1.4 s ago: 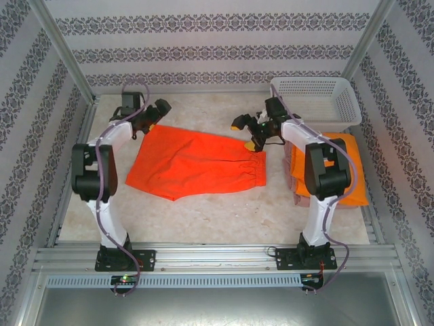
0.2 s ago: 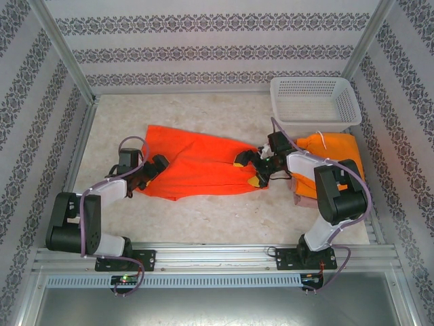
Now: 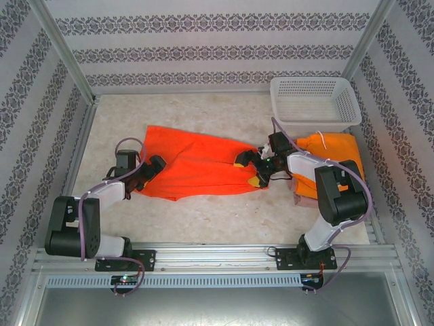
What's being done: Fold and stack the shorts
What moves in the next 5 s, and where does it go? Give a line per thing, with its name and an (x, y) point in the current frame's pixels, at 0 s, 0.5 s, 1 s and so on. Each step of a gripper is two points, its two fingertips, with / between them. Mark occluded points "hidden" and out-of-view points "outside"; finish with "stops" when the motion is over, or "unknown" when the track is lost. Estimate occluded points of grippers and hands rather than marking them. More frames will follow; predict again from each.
red-orange shorts: (193, 164) (194, 165) (195, 166) (196, 166) (195, 167) (192, 168) (187, 168) (186, 169) (184, 169) (192, 169) (224, 165)
robot's left gripper: (148, 177)/(162, 163) (148, 144)/(163, 134) (216, 132)/(223, 130) (259, 145)/(261, 144) (255, 161)/(256, 161) (241, 175)/(241, 175) (239, 175)/(239, 175) (239, 174)/(239, 174) (238, 173)/(238, 173) (217, 153)/(225, 151) (192, 156)/(202, 153)
robot's right gripper: (235, 165)/(248, 181) (246, 149)/(263, 159) (261, 150)/(279, 159) (272, 155)/(290, 166) (272, 156)/(289, 168) (258, 168)/(275, 177) (248, 178)/(261, 185) (246, 177)/(256, 182) (247, 178)/(250, 179) (256, 169)/(256, 169) (283, 145)/(283, 144)

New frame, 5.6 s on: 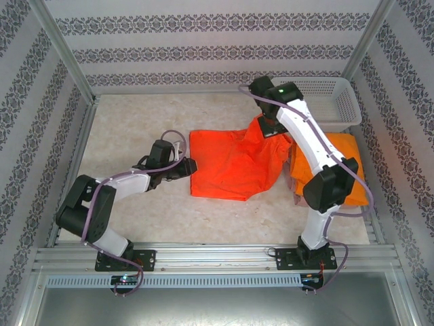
red-orange shorts: (239, 160) (229, 162) (234, 158) (235, 158) (234, 160) (228, 161) (224, 163) (221, 163) stops
robot's left gripper: (194, 167)/(197, 166) (199, 174)/(201, 174) (215, 144)/(218, 143) (241, 153)/(243, 153) (241, 133)/(243, 133) (242, 134)/(246, 133) (186, 133)/(196, 129) (179, 160)/(188, 155) (173, 144)/(183, 139) (182, 155)/(192, 151) (193, 144)/(193, 144)
robot's right gripper: (279, 131)/(279, 131) (257, 129)/(258, 129) (270, 128)/(270, 128) (271, 128)/(271, 128) (270, 134)/(270, 134) (256, 137)/(256, 137) (242, 140)/(242, 140) (200, 149)/(210, 149) (212, 126)/(232, 136) (222, 131)/(239, 143) (225, 129)/(240, 141)

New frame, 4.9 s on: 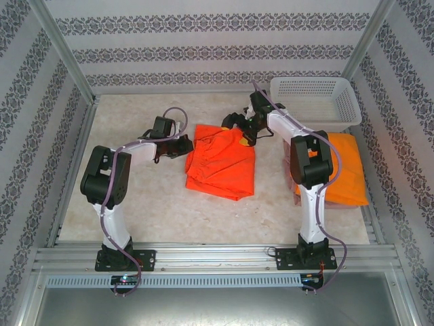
red-orange shorts: (220, 162) (219, 161) (218, 159) (217, 159) (217, 159) (218, 159) (232, 159) (263, 157) (283, 154) (302, 151) (321, 148)
robot's left gripper: (192, 148)/(193, 148) (190, 137)/(192, 137) (184, 118)/(196, 117) (197, 158)/(207, 156) (197, 158)/(206, 157) (196, 158)/(205, 156) (190, 146)/(203, 144) (189, 150)/(202, 147) (187, 148)/(203, 144) stops
robot's right gripper: (224, 129)/(239, 141) (227, 131)/(242, 144) (232, 119)/(249, 129) (240, 146)/(257, 155) (239, 156)/(254, 164) (238, 160)/(244, 162) (256, 156)/(256, 156) (280, 145)/(280, 145) (296, 139)/(296, 139) (312, 131)/(312, 131) (338, 132)/(338, 132)

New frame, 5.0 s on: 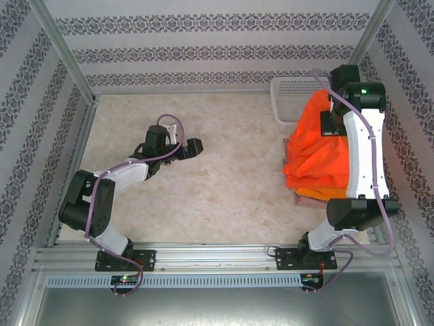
red-orange shorts: (321, 148) (323, 154) (325, 161) (324, 162) (322, 163) stops
robot's left gripper: (186, 148)/(202, 145) (184, 149)/(200, 145) (183, 152)/(199, 148) (183, 152)/(199, 148) (182, 151)/(198, 147) (173, 145)/(191, 141) (164, 149)/(183, 145) (125, 152)/(150, 150) (116, 162)/(140, 158) (123, 153)/(147, 151) (124, 152)/(148, 150)
robot's right gripper: (338, 132)/(338, 132) (351, 136)/(351, 136) (338, 136)/(366, 139) (293, 124)/(309, 139) (282, 130)/(295, 144) (283, 126)/(298, 139) (272, 159)/(285, 174) (284, 139)/(305, 145) (292, 144)/(314, 150) (281, 145)/(304, 146) (281, 146)/(304, 146)

